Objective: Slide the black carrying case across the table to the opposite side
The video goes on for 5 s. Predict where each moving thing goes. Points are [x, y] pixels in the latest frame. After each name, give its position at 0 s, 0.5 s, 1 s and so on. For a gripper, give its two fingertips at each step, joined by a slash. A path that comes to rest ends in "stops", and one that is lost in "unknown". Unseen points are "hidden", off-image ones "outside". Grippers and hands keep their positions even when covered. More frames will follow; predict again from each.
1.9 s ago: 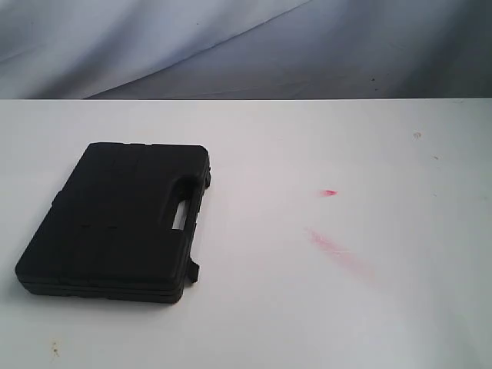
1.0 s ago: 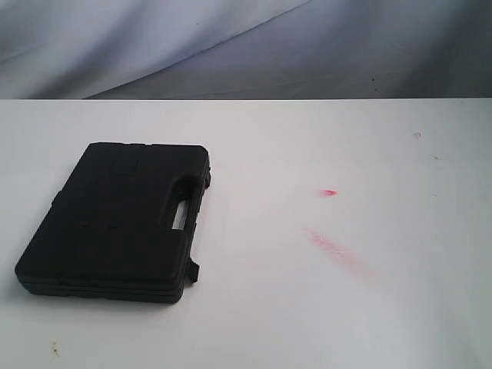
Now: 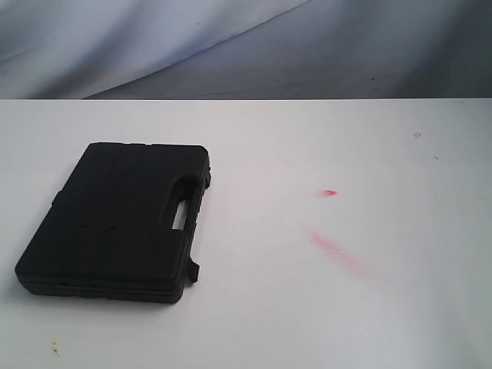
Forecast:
black carrying case: [118, 221] [118, 221] [118, 221] [118, 221] [118, 221] [118, 221] [118, 221] [118, 221] [118, 221] [119, 221] [167, 223]
robot's left gripper: outside outside outside outside [142, 207]/[142, 207] [192, 174]/[192, 174] [196, 195]/[196, 195] [186, 195]/[210, 196] [190, 218]/[213, 217] [198, 217]/[209, 216] [247, 213]/[257, 212]

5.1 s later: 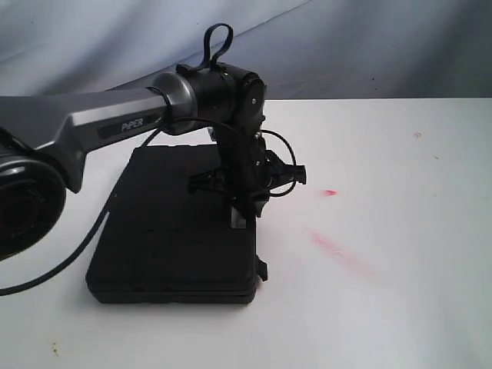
black carrying case: [179, 223] [215, 221] [220, 221] [225, 220] stops
robot's left gripper: [256, 215]/[267, 214] [288, 215]/[298, 214] [295, 214]/[305, 213] [297, 213]/[307, 211] [298, 211]/[309, 210] [293, 182]/[316, 180] [307, 101]/[310, 101] [370, 61]/[370, 61] [376, 58]/[376, 58] [202, 66]/[202, 66] outside

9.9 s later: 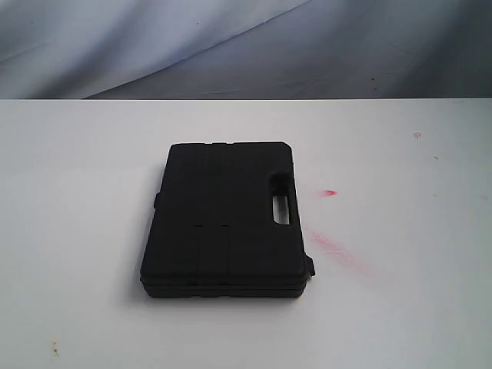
black carrying case: [227, 220] [227, 220] [227, 220] [227, 220] [227, 220] [227, 220] [227, 220] [227, 220] [227, 220] [229, 220] [244, 222]
robot's right gripper: outside outside outside [456, 125]/[456, 125] [349, 143]/[349, 143] [306, 185]/[306, 185] [289, 194]/[302, 194] [279, 199]/[301, 200] [279, 209]/[300, 210] [282, 211]/[297, 211] [281, 210]/[293, 210]

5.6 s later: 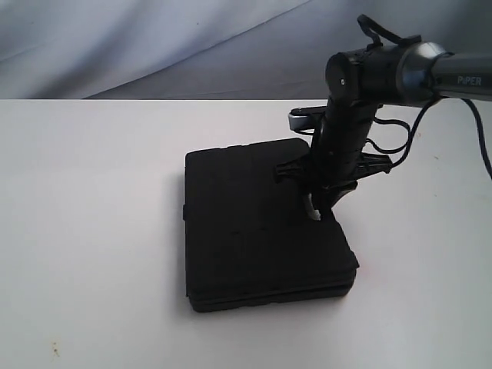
black carrying case: [262, 224] [312, 228] [359, 232] [381, 233] [383, 232] [383, 232] [381, 231] [377, 230] [372, 229] [370, 222] [370, 218]
robot's right gripper: [314, 207]/[326, 206] [359, 218]/[370, 218] [424, 227]/[436, 227] [433, 226]/[446, 226] [437, 225]/[449, 224] [433, 224]/[446, 224] [428, 222]/[441, 222] [424, 221]/[436, 221] [420, 220]/[433, 220] [419, 212]/[432, 212] [421, 195]/[435, 196]

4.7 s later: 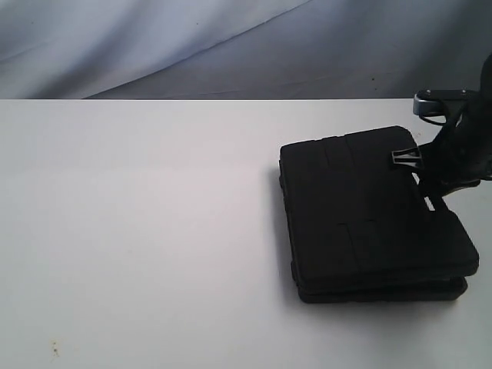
robot's right gripper: [421, 194]/[435, 194] [418, 203]/[433, 204] [409, 194]/[438, 196] [439, 123]/[440, 123] outside outside outside outside outside outside outside

